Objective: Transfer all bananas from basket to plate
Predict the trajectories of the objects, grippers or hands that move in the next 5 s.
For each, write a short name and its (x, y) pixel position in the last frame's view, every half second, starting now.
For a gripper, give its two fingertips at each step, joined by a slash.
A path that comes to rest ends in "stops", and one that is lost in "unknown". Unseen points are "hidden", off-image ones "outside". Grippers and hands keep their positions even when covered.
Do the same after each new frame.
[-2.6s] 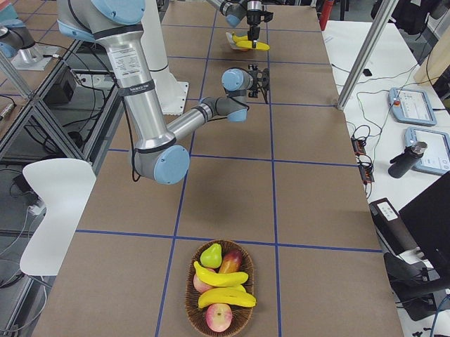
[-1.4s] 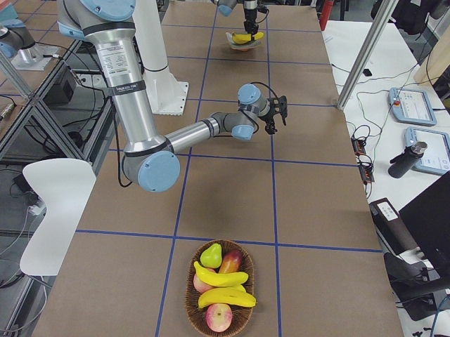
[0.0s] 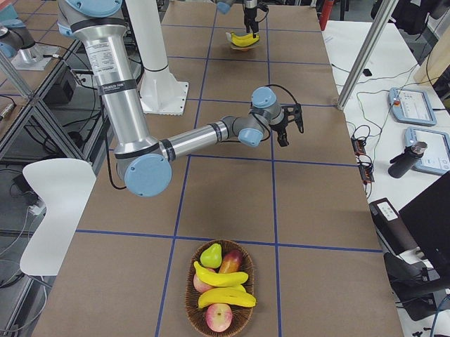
curved yellow banana: (220, 277) (220, 277) (220, 277) (220, 277) (220, 277) (222, 275) (226, 270) (230, 264) (256, 215) (284, 160) (289, 122)
robot's left gripper: (248, 35)/(254, 39) (254, 26)/(258, 30) (255, 25)/(259, 30) (256, 26)/(259, 30) (256, 26)/(259, 30) (256, 25)/(260, 29) (257, 25)/(260, 29) (257, 25)/(260, 29) (259, 26)/(263, 29) (267, 28)/(272, 30) (268, 39)/(275, 38)
robot's right gripper: (286, 127)/(287, 144) (292, 150)/(293, 169) (276, 199)/(276, 221) (234, 239)/(230, 264) (215, 254)/(210, 280) (210, 261)/(205, 287) (209, 271)/(205, 284) (219, 262)/(216, 274) (247, 220)/(244, 232) (280, 156)/(277, 166) (282, 110)/(279, 119)

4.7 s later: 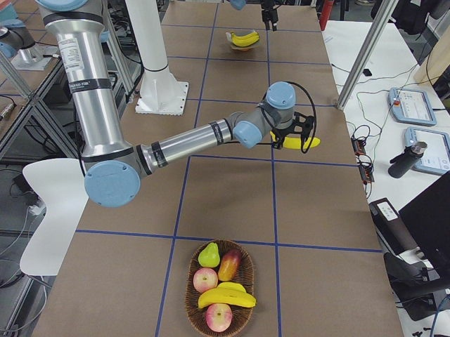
curved yellow banana: (294, 142) (287, 112) (280, 83) (271, 67) (268, 60) (267, 55) (265, 51) (262, 52) (258, 52) (257, 46) (255, 42)
robot's left gripper: (268, 32)/(274, 32) (267, 42)/(274, 41) (264, 48)/(272, 45) (265, 52)/(271, 47) (262, 55)/(268, 48) (260, 56)/(265, 48) (259, 58)/(264, 50) (259, 58)/(262, 54) (257, 60)/(259, 57) (256, 52)/(258, 51) (251, 49)/(252, 49)
robot's right gripper: (283, 138)/(280, 147) (280, 100)/(277, 109) (269, 76)/(266, 85) (258, 63)/(255, 71) (253, 53)/(250, 61) (253, 48)/(250, 56) (253, 45)/(249, 54) (253, 44)/(249, 54) (254, 47)/(247, 66) (260, 75)/(255, 94) (265, 95)/(262, 114)

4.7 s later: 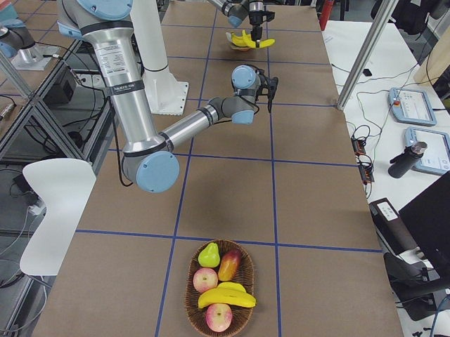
curved yellow banana: (257, 43) (254, 41) (251, 40) (248, 39) stops
robot's left gripper: (255, 50)/(257, 49) (249, 48)/(251, 49) (248, 46)/(249, 47) (246, 45)/(247, 46) (248, 40)/(250, 42) (255, 28)/(256, 31) (261, 15)/(260, 20) (261, 13)/(260, 17) stops
robot's right gripper: (262, 81)/(257, 100) (265, 100)/(263, 119) (266, 104)/(264, 123) (266, 105)/(265, 123) (268, 107)/(267, 125) (274, 126)/(274, 145) (276, 166)/(277, 186) (269, 220)/(269, 245) (235, 258)/(234, 284) (214, 276)/(212, 303) (217, 281)/(214, 308)

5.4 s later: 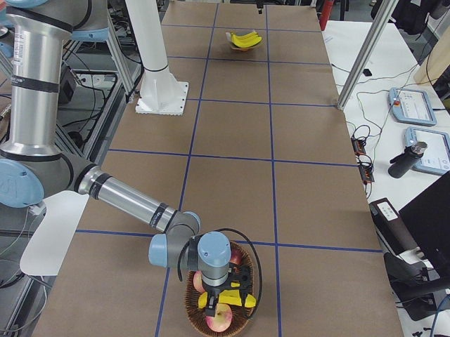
thick yellow banana: (226, 298) (230, 294) (234, 290) (242, 280) (259, 249) (274, 200) (273, 149) (273, 97) (266, 77) (257, 61) (255, 55)
robot's left gripper: (261, 11)/(260, 16) (261, 11)/(260, 16) (260, 10)/(258, 15) (259, 10)/(258, 15) (260, 10)/(259, 15) (267, 15)/(268, 17) (272, 26)/(275, 27) (270, 35)/(273, 34) (265, 41)/(268, 38) (262, 44)/(264, 39) (257, 48)/(258, 41)
robot's right gripper: (217, 284)/(213, 310) (218, 288)/(215, 306) (223, 285)/(221, 299) (232, 268)/(230, 281) (249, 244)/(248, 257) (275, 186)/(273, 197) (283, 125)/(279, 134) (266, 87)/(265, 96) (256, 65)/(255, 74) (247, 54)/(247, 63) (243, 49)/(243, 58)

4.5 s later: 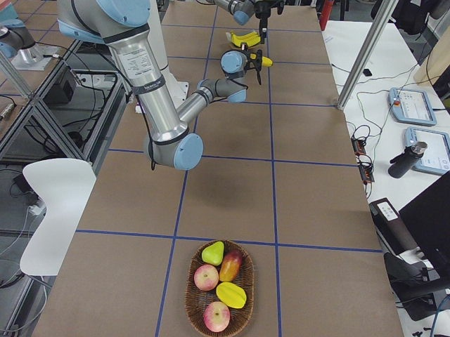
thick yellow banana: (257, 60) (254, 55) (252, 50) (253, 50) (253, 49) (254, 46) (258, 37) (260, 26) (259, 24) (256, 23) (251, 24)
robot's left gripper: (262, 45)/(263, 39) (257, 48)/(258, 41) (253, 51)/(254, 44) (251, 53)/(253, 47) (251, 53)/(252, 50) (252, 53)/(253, 50) (262, 39)/(264, 37) (260, 32)/(262, 31) (259, 29)/(260, 30) (259, 24)/(261, 27) (253, 21)/(255, 24)
robot's right gripper: (247, 53)/(247, 63) (243, 49)/(243, 58) (243, 44)/(243, 53) (244, 43)/(244, 52) (244, 42)/(244, 51) (243, 47)/(244, 65) (263, 77)/(262, 96) (286, 103)/(285, 122) (289, 126)/(290, 145) (291, 135)/(292, 154) (287, 146)/(288, 165)

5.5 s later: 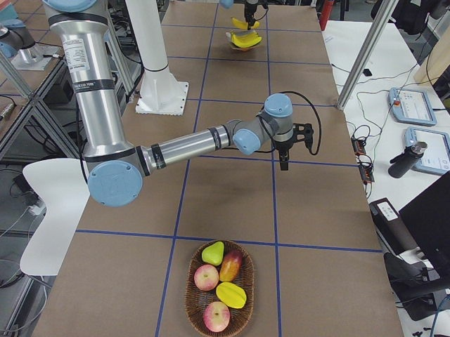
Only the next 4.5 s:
thick yellow banana: (245, 25) (243, 26) (240, 28) (240, 29) stops
robot's left gripper: (246, 28)/(248, 32) (242, 30)/(244, 34) (241, 30)/(243, 34) (241, 30)/(243, 35) (240, 27)/(245, 36) (243, 26)/(246, 34) (251, 17)/(251, 24) (257, 9)/(256, 15) stops
robot's right gripper: (285, 150)/(285, 169) (285, 149)/(285, 168) (285, 149)/(285, 168) (285, 147)/(285, 166) (285, 147)/(285, 166) (290, 150)/(289, 170) (287, 168)/(288, 189) (275, 182)/(277, 204) (270, 185)/(272, 207) (267, 185)/(268, 207)

